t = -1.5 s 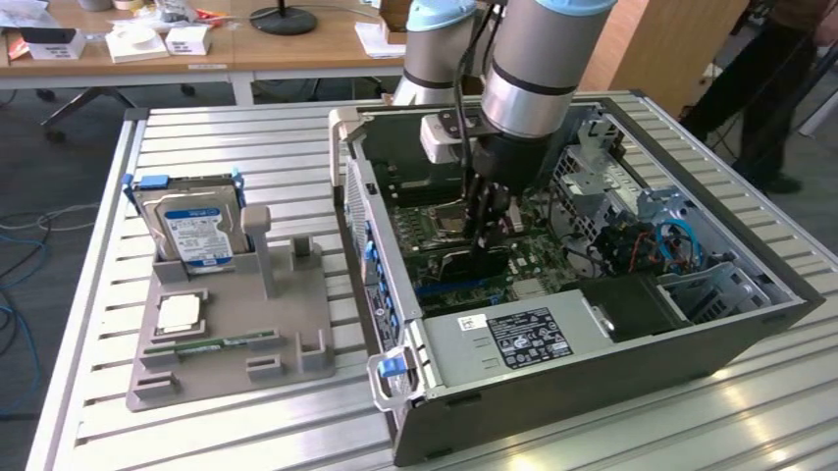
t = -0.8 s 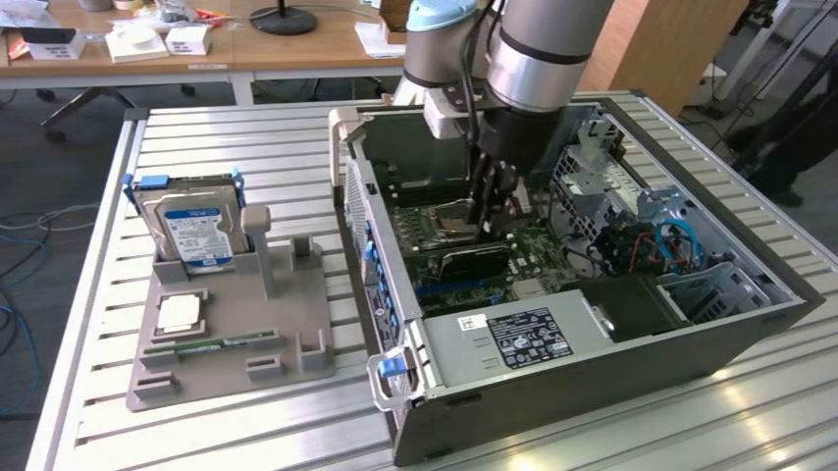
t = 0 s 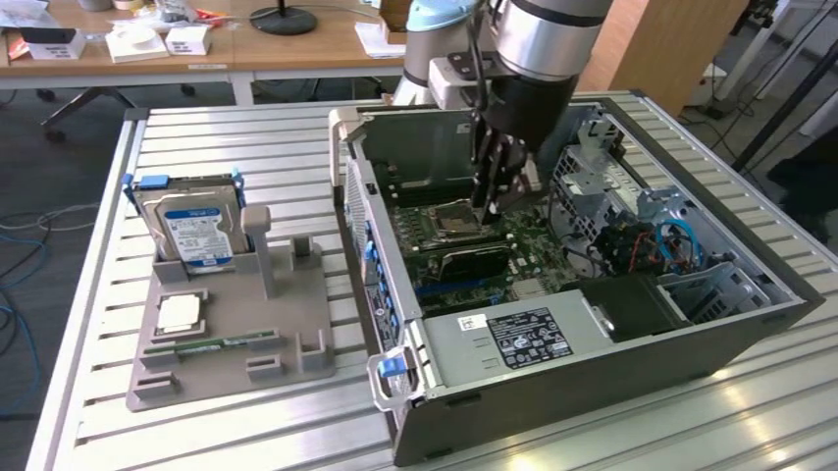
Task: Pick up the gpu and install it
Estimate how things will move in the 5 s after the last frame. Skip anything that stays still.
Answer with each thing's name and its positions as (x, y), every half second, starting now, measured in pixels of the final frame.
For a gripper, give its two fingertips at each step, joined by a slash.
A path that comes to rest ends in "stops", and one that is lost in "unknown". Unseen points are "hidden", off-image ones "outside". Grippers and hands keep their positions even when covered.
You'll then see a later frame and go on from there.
gripper: (480, 207)/(488, 222) (483, 198)/(491, 213) (484, 195)/(492, 210) (484, 195)/(492, 210) (484, 195)/(492, 210) (486, 200)/(489, 205) (488, 202)/(488, 203) (487, 205)/(487, 205) (485, 211)/(485, 211) (483, 217)/(483, 217) (482, 222)/(482, 222)

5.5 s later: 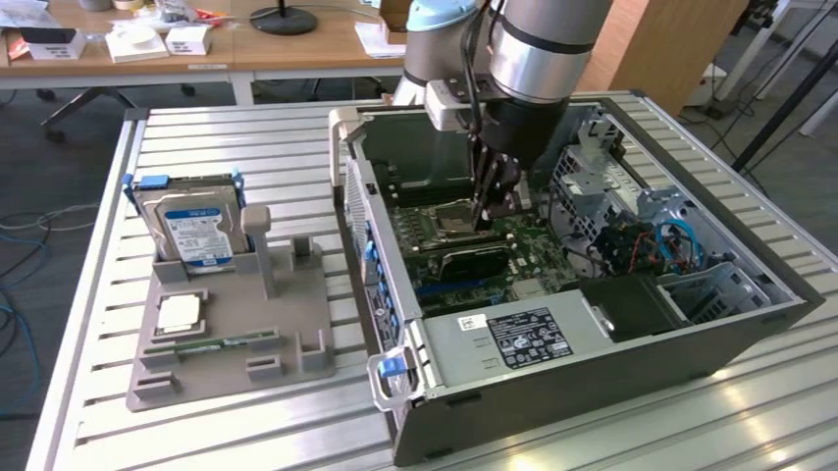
gripper: (480, 228)/(480, 228) (478, 233)/(478, 233) (477, 238)/(477, 238) (475, 242)/(475, 242) (475, 241)/(475, 241) (472, 241)/(472, 241) (471, 243)/(471, 244) stops

